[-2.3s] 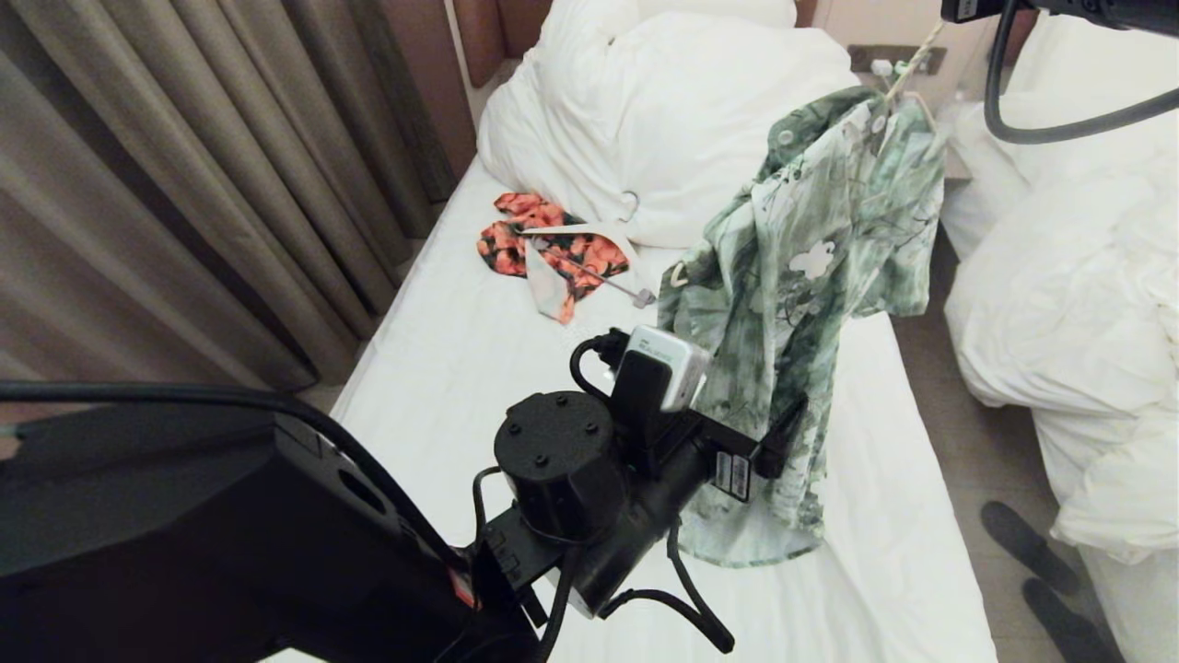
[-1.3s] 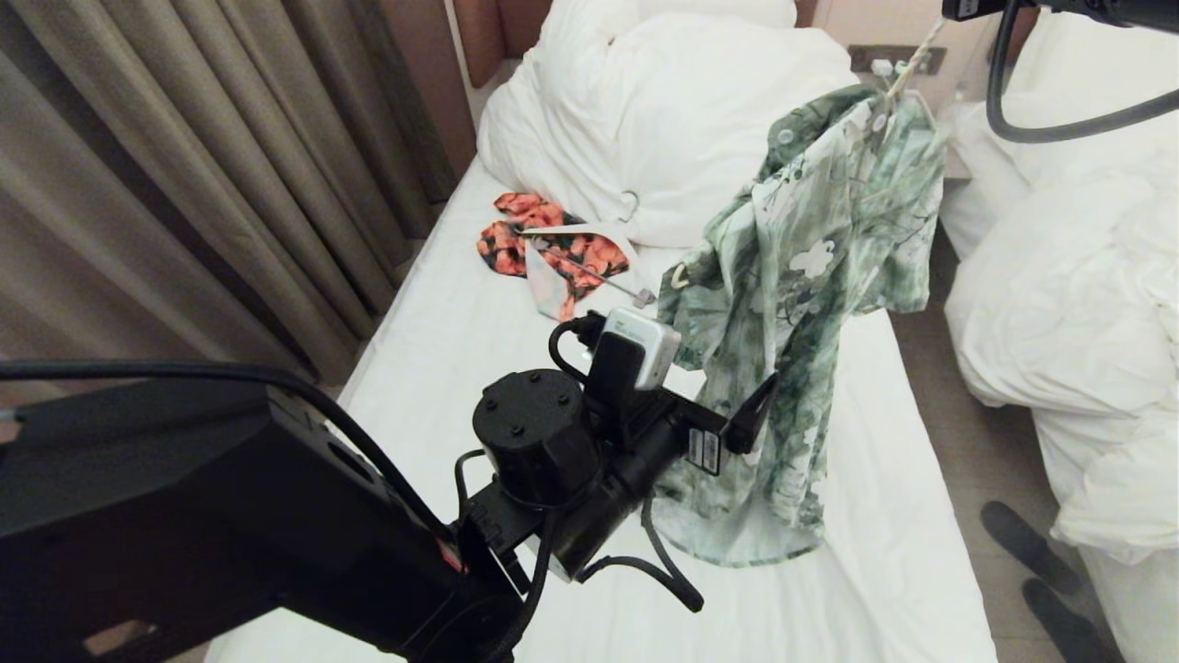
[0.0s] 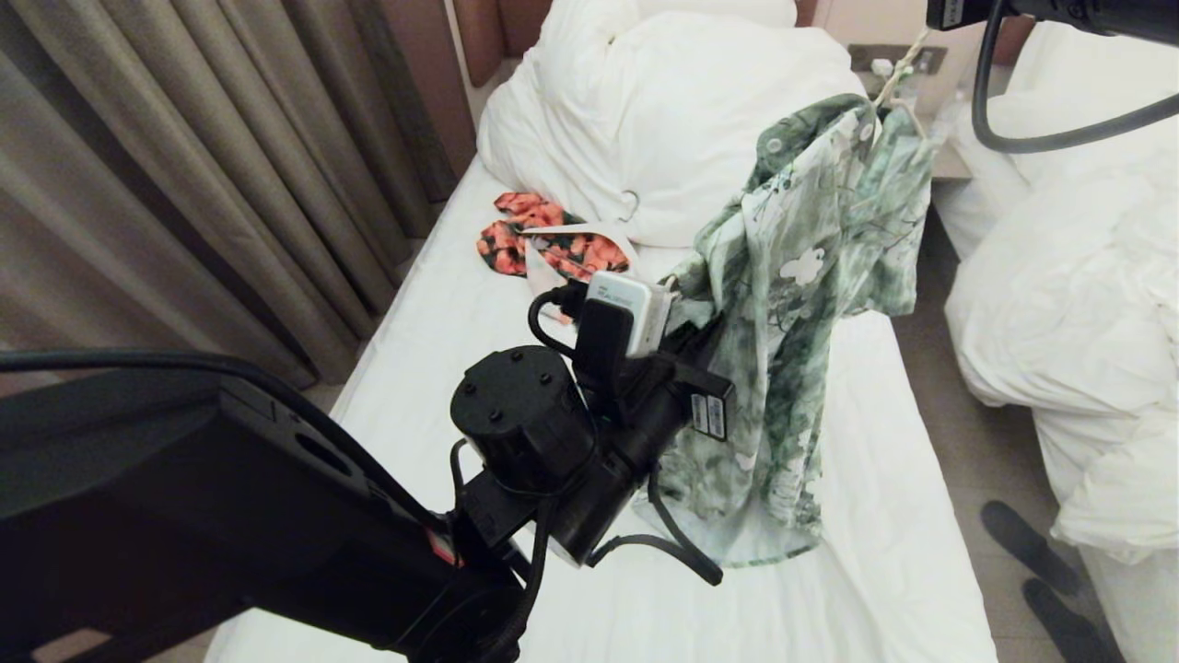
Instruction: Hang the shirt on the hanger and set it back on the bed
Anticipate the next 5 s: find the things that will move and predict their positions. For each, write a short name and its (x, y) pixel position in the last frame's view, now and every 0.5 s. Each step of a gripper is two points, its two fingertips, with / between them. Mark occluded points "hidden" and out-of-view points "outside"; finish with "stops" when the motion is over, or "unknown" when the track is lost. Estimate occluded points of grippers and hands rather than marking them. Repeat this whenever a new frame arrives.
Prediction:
green floral shirt: (785, 317) (787, 317) (792, 317) (791, 314) (789, 312) (791, 309) (802, 309) (814, 309) (809, 318) (819, 308) (829, 298)
thin beige wire hanger: (860, 142) (868, 142) (901, 144) (915, 140) (928, 137) (940, 134) (940, 134) (940, 137) (916, 149) (907, 138) (907, 125)
robot's left gripper: (714, 320)/(723, 322) (716, 319)/(718, 320) (642, 288)/(644, 289) (593, 262)/(595, 262) (577, 270)/(579, 270) (579, 276)/(580, 277) (573, 266)/(582, 269) (540, 254)/(596, 276) (511, 237)/(525, 242) (476, 218)/(477, 218) (468, 207)/(470, 207)

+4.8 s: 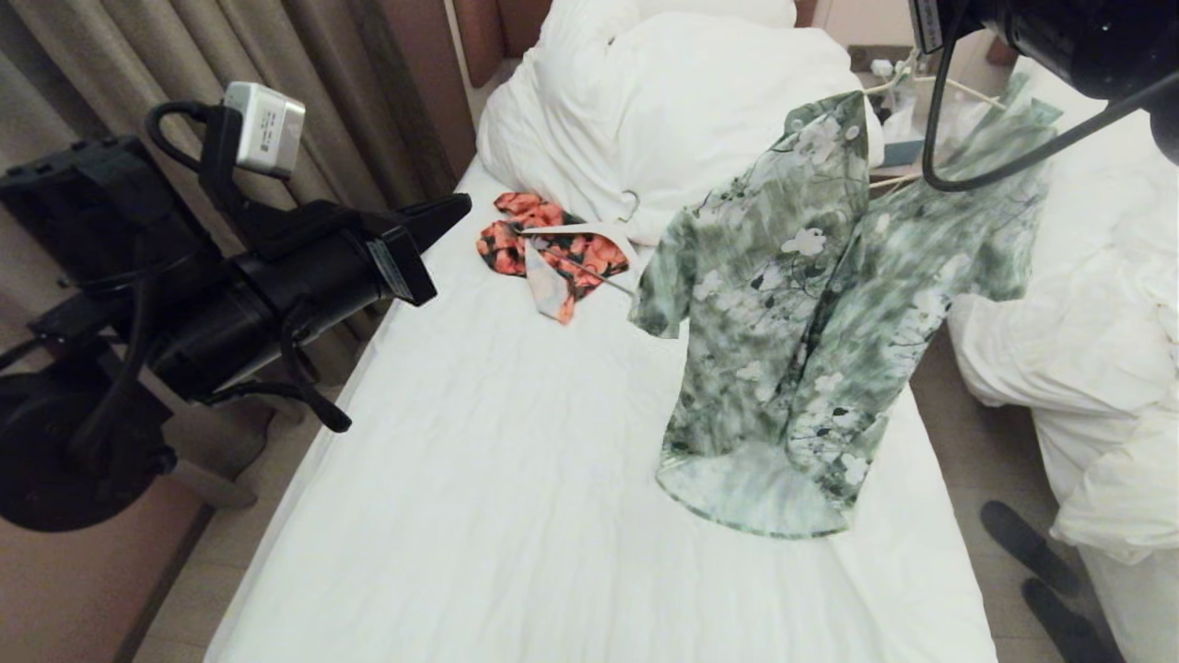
green floral shirt: (829, 298) (828, 297) (828, 295) (826, 295) (804, 297) (765, 307) (727, 320) (664, 336) (603, 348) stops
thin beige wire hanger: (906, 125) (908, 124) (909, 122) (909, 122) (884, 129) (833, 150) (774, 178) (713, 202) (660, 218) (654, 225) (651, 225)
robot's left gripper: (470, 210)/(471, 210) (468, 206)/(470, 207) (470, 207)/(471, 207) (477, 206)/(478, 207) (528, 217)/(530, 217) (636, 260)/(638, 260) (693, 285)/(695, 285) (716, 304)/(718, 304) (726, 310)/(728, 310) (682, 250)/(684, 250) (676, 243)/(678, 243)
robot's right gripper: outside outside outside outside outside outside (825, 17)/(829, 16) (761, 33)/(764, 32) (710, 41)/(714, 41) (701, 51)/(705, 50) (696, 46)/(700, 46)

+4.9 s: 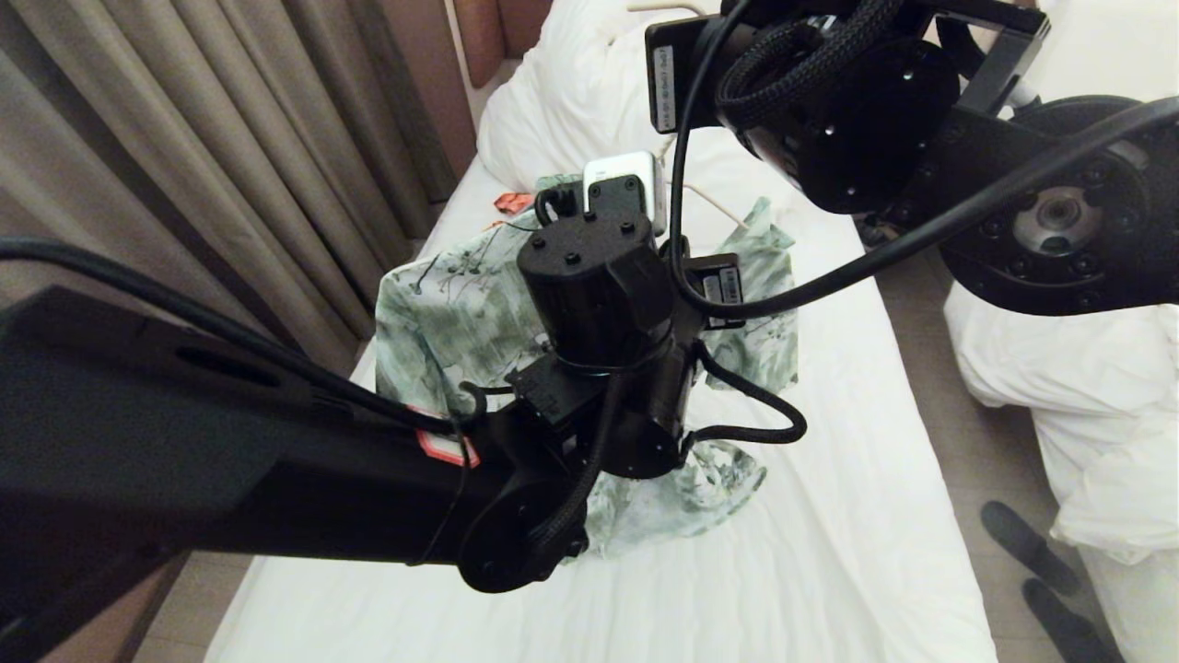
green floral shirt: (591, 354) (603, 348) (628, 338) (655, 338) (678, 336) (706, 347) (747, 399) (748, 449) stops
thin beige wire hanger: (647, 227) (664, 220) (698, 199) (724, 187) (744, 180) (749, 174) (738, 193) (736, 260) (793, 370) (793, 422) (772, 452)
robot's left gripper: (683, 246)/(684, 246) (647, 216)/(649, 216) (608, 211)/(610, 211) (569, 174)/(571, 173) (566, 172)/(567, 172) (511, 161)/(513, 161) (499, 159)/(501, 159) (494, 157)/(495, 157) (490, 169)/(492, 169) (484, 180)/(486, 180) (481, 178)/(483, 177)
robot's right gripper: (696, 46)/(700, 45) (722, 42)/(725, 41) (762, 37)/(766, 37) (807, 30)/(811, 29) (830, 28)/(834, 27) (844, 26)/(847, 26) (842, 32)/(845, 32) (791, 142)/(793, 142) (831, 274)/(833, 273) (837, 361)/(839, 361) (799, 387)/(813, 385)

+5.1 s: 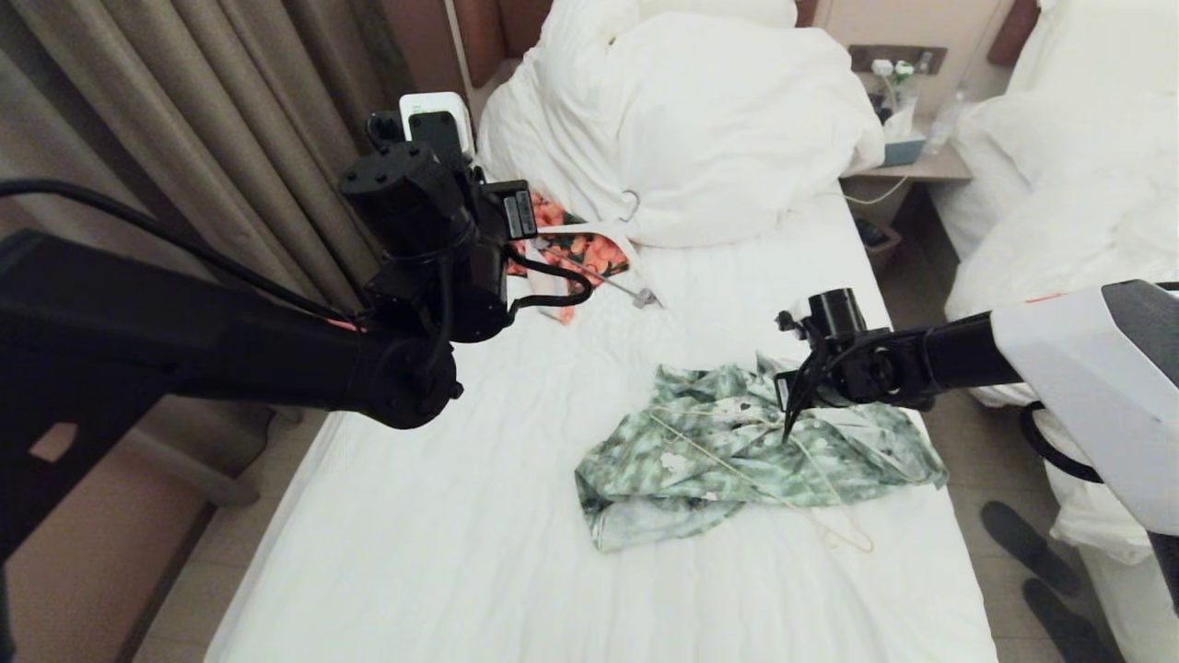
robot's left gripper: (481, 177)/(483, 177) (473, 169)/(474, 169) (424, 175)/(426, 175) (325, 211)/(327, 211) outside outside outside outside outside stops
robot's right gripper: (793, 393)/(818, 388) (797, 414)/(852, 402) (871, 417)/(873, 417) (1015, 430)/(1017, 429) outside outside outside outside outside stops

